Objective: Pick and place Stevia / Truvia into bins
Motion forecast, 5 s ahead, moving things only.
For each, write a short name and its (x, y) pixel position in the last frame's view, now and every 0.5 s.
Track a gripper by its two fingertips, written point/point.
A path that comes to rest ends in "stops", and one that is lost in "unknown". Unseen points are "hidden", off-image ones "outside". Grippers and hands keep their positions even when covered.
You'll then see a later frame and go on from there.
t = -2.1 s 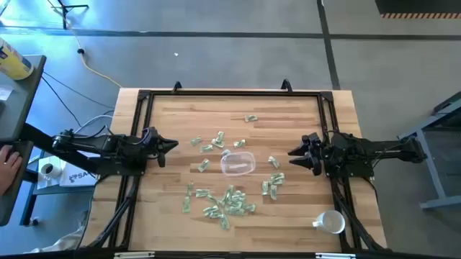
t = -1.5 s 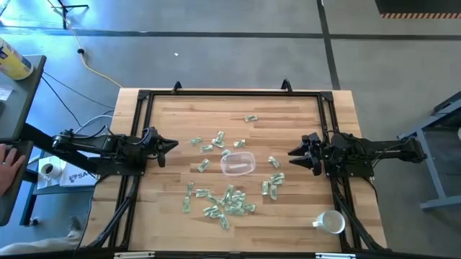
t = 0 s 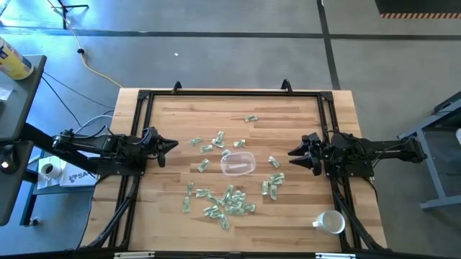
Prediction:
robot's left gripper: (178, 142)/(178, 144) (178, 142)/(178, 144) (178, 142)/(179, 143) (178, 132)/(178, 133) (174, 126)/(173, 126) (179, 131)/(178, 131) (178, 127)/(178, 127) (184, 132)/(184, 132) (184, 128)/(184, 128) (182, 121)/(183, 121) (183, 121)/(184, 121)
robot's right gripper: (289, 161)/(287, 155) (289, 161)/(287, 155) (289, 161)/(287, 155) (287, 153)/(287, 143) (288, 138)/(289, 132) (304, 115)/(303, 112) (275, 131)/(277, 127) (261, 128)/(264, 120) (248, 120)/(250, 112) (250, 120)/(251, 112) (251, 123)/(252, 116)

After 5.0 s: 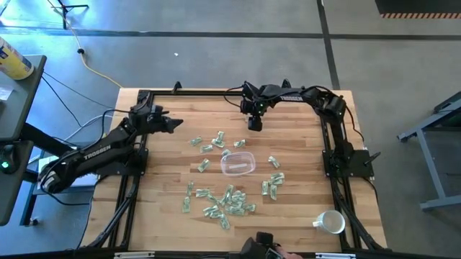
green sweetener packet 1: (251, 118) hidden hidden (241, 131) (238, 144) (235, 157) (233, 167) stops
robot's left gripper: (183, 121)/(184, 121) (183, 123)/(184, 123) (184, 123)/(184, 123) (192, 126)/(192, 126) (188, 139)/(191, 139) (187, 140)/(193, 142) (189, 139)/(195, 144) (193, 142)/(197, 150) (192, 138)/(196, 145) (197, 140)/(197, 141) (218, 138)/(218, 138)
robot's right gripper: (251, 123)/(252, 116) (254, 120)/(254, 119) (251, 120)/(251, 120) (240, 135)/(240, 134) (241, 162)/(241, 162) (235, 154)/(234, 144) (239, 131)/(239, 119) (242, 121)/(244, 110) (244, 121)/(246, 110) (250, 126)/(253, 115) (254, 138)/(254, 129)

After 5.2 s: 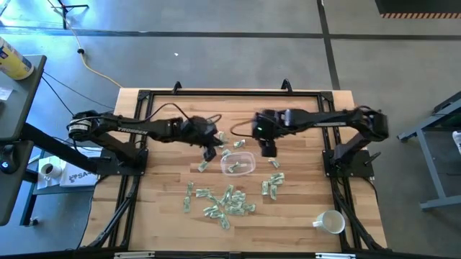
robot's left gripper: (223, 145)/(223, 145) (233, 161)/(233, 161) (233, 163)/(233, 163) (225, 158)/(228, 165) (207, 145)/(210, 150) (205, 145)/(208, 150) (205, 144)/(208, 149) (198, 143)/(201, 148) (198, 138)/(201, 142) (198, 133)/(201, 137) (197, 134)/(201, 138)
robot's right gripper: (262, 142)/(263, 133) (273, 149)/(276, 140) (274, 149)/(276, 140) (273, 150)/(275, 140) (266, 148)/(268, 138) (265, 148)/(267, 138) (262, 147)/(264, 137) (252, 147)/(252, 137) (242, 144)/(242, 135) stops

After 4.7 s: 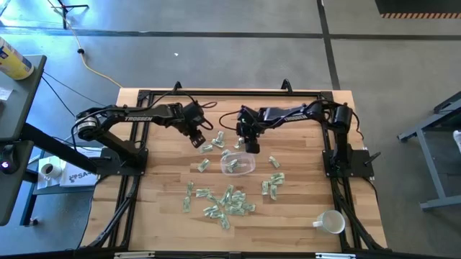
green sweetener packet 3: (239, 143) (239, 143) (239, 143) (242, 140) (244, 134) (244, 143) (242, 160) stops
robot's left gripper: (198, 134)/(201, 138) (198, 134)/(201, 138) (198, 134)/(201, 138) (198, 134)/(201, 138) (198, 134)/(201, 138) (201, 146)/(204, 150) (203, 145)/(206, 150) (203, 147)/(205, 152) (205, 147)/(207, 152) (206, 147)/(208, 150) (210, 147)/(210, 147)
robot's right gripper: (243, 143)/(243, 138) (241, 139)/(240, 133) (239, 144)/(235, 135) (244, 141)/(242, 135) (247, 133)/(247, 132) (242, 149)/(242, 149) (243, 157)/(242, 148) (252, 141)/(253, 129) (253, 136)/(254, 124) (254, 134)/(256, 122) (264, 132)/(267, 122)

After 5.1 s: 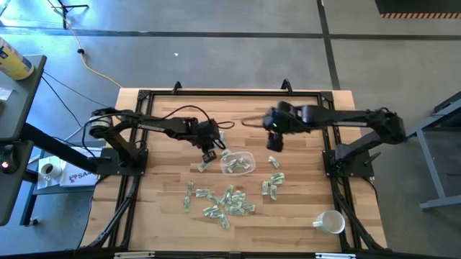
robot's left gripper: (214, 148)/(214, 148) (235, 159)/(235, 159) (230, 152)/(235, 161) (217, 129)/(220, 134) (216, 130)/(223, 137) (218, 133)/(223, 138) (220, 130)/(221, 131) (219, 130)/(219, 130) (231, 140)/(231, 140) (239, 159)/(239, 160) (236, 161)/(240, 166)
robot's right gripper: (269, 134)/(272, 124) (283, 151)/(287, 142) (281, 150)/(285, 141) (279, 143)/(284, 135) (276, 135)/(282, 127) (276, 131)/(282, 125) (275, 132)/(281, 125) (273, 130)/(279, 124) (273, 132)/(278, 125) (270, 145)/(275, 138) (273, 151)/(277, 143)

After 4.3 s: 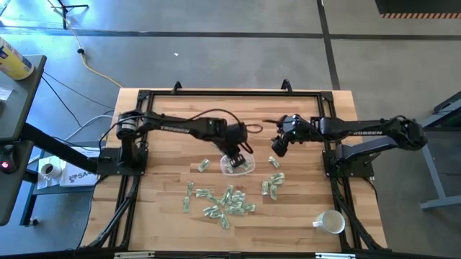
green sweetener packet 6: (274, 162) (274, 162) (274, 162) (274, 162) (274, 162) (274, 162) (274, 162) (274, 162) (271, 159) (264, 155) hidden
robot's left gripper: (238, 156)/(238, 156) (238, 161)/(239, 163) (235, 156)/(240, 164) (235, 150)/(239, 155) (233, 150)/(237, 155) (230, 144)/(234, 149) (224, 137)/(227, 142) (219, 127)/(223, 132) (212, 121)/(215, 126) (204, 123)/(208, 128) (201, 130)/(206, 134)
robot's right gripper: (271, 140)/(276, 133) (271, 150)/(275, 142) (273, 151)/(277, 142) (274, 151)/(277, 143) (274, 151)/(277, 143) (280, 163)/(283, 155) (274, 166)/(278, 157) (272, 166)/(275, 159) (273, 158)/(273, 158) (258, 153)/(258, 152) (245, 161)/(245, 161)

